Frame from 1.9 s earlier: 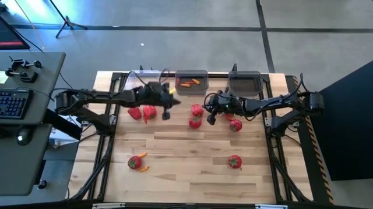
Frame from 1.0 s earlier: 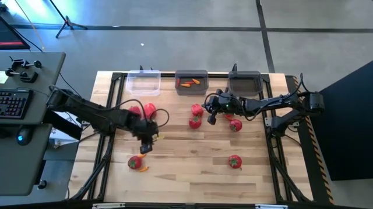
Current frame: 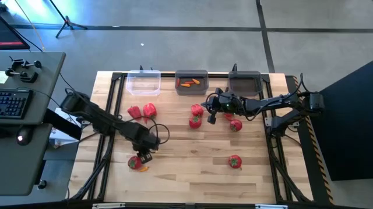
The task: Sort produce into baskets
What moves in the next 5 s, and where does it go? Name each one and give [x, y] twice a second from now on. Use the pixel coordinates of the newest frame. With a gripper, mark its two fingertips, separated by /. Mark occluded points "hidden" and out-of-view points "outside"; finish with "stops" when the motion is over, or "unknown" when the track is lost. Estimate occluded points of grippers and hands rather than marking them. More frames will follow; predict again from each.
orange chili pepper: hidden hidden hidden hidden [189, 85] [192, 87] [194, 88] stops
robot's left gripper: [141, 151]/[143, 155] [141, 151]/[142, 153] [157, 139]/[157, 139] [183, 100]/[183, 100] [189, 81]/[189, 81] [188, 83]/[189, 84] [190, 81]/[190, 82] [189, 84]/[189, 84] [188, 99]/[188, 99] stops
robot's right gripper: [201, 105]/[201, 105] [201, 104]/[201, 104] [201, 104]/[201, 104] [201, 104]/[201, 104] [201, 100]/[201, 100] [202, 100]/[202, 100] [202, 101]/[202, 101] [207, 105]/[207, 105] [220, 124]/[220, 124] [241, 150]/[241, 150] [244, 163]/[247, 161]

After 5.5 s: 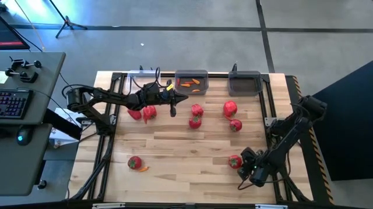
orange chili pepper: hidden hidden hidden hidden [221, 113] [207, 84] [199, 76] [197, 78] [198, 80] [201, 80] [202, 80]
robot's right gripper: [240, 168]/[244, 164] [241, 163]/[243, 161] [244, 161]/[244, 161] [242, 147]/[242, 147] [219, 116]/[219, 116] [208, 86]/[208, 86] [200, 80]/[200, 80] [199, 81]/[199, 81] [198, 81]/[200, 79] [210, 79]/[210, 79] [214, 86]/[214, 86]

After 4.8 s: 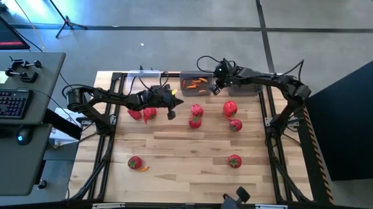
red chili pepper: [228, 118] [228, 118] [228, 118] [228, 118] hidden hidden hidden [207, 105] [205, 99] [201, 92] [198, 85]
robot's left gripper: [183, 102]/[183, 102] [180, 97]/[180, 97] [181, 98]/[181, 98] [182, 100]/[182, 100] [181, 98]/[181, 98] stops
robot's right gripper: [216, 84]/[216, 84] [211, 85]/[211, 85] [219, 97]/[219, 97] [222, 114]/[222, 114] [225, 120]/[226, 118] [226, 119]/[228, 116] [227, 117]/[227, 117] [213, 109]/[213, 109] [194, 89]/[194, 89] [198, 84]/[198, 84] [198, 86]/[199, 83]

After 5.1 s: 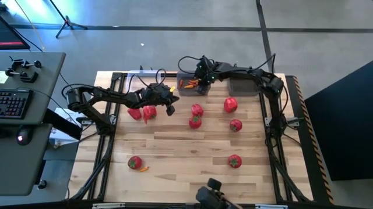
robot's left gripper: [179, 99]/[179, 99] [177, 100]/[177, 100] [168, 120]/[168, 120] [154, 144]/[154, 145] [154, 160]/[155, 164] [149, 165]/[150, 170] [149, 165]/[149, 170] [149, 166]/[149, 166] [163, 142]/[163, 142] [190, 88]/[190, 88] [190, 75]/[190, 75]
robot's right gripper: [199, 86]/[200, 83] [194, 83]/[195, 82] [200, 90]/[200, 90] [204, 93]/[204, 93] [204, 94]/[204, 94] [204, 94]/[204, 94] [204, 94]/[204, 94] [204, 94]/[204, 94] [204, 94]/[204, 94] [206, 92]/[206, 92] [207, 90]/[207, 90]

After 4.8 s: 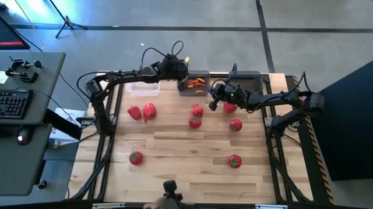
red chili pepper: [145, 119] [145, 119] [145, 119] [145, 119] hidden hidden hidden hidden hidden hidden [169, 96]
robot's left gripper: [189, 74]/[189, 74] [190, 74]/[190, 75] [185, 73]/[186, 76] [178, 82]/[178, 83] [158, 107]/[158, 107] [144, 122]/[144, 122] [142, 120]/[146, 121] [143, 121]/[147, 122] [144, 122]/[145, 123] [145, 127]/[145, 127] [169, 98]/[169, 98]

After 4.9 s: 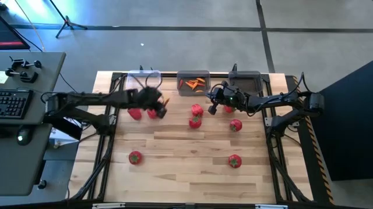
red chili pepper: [164, 101] [185, 81] [189, 85] [189, 88] stops
robot's left gripper: [165, 105]/[165, 105] [186, 83]/[186, 83] [188, 85]/[188, 85] [187, 84]/[188, 86] [191, 83]/[191, 83] [185, 85]/[185, 85] [170, 110]/[170, 111] [155, 119]/[154, 123] [156, 118]/[156, 119] [159, 116]/[158, 119] [158, 114]/[158, 115]

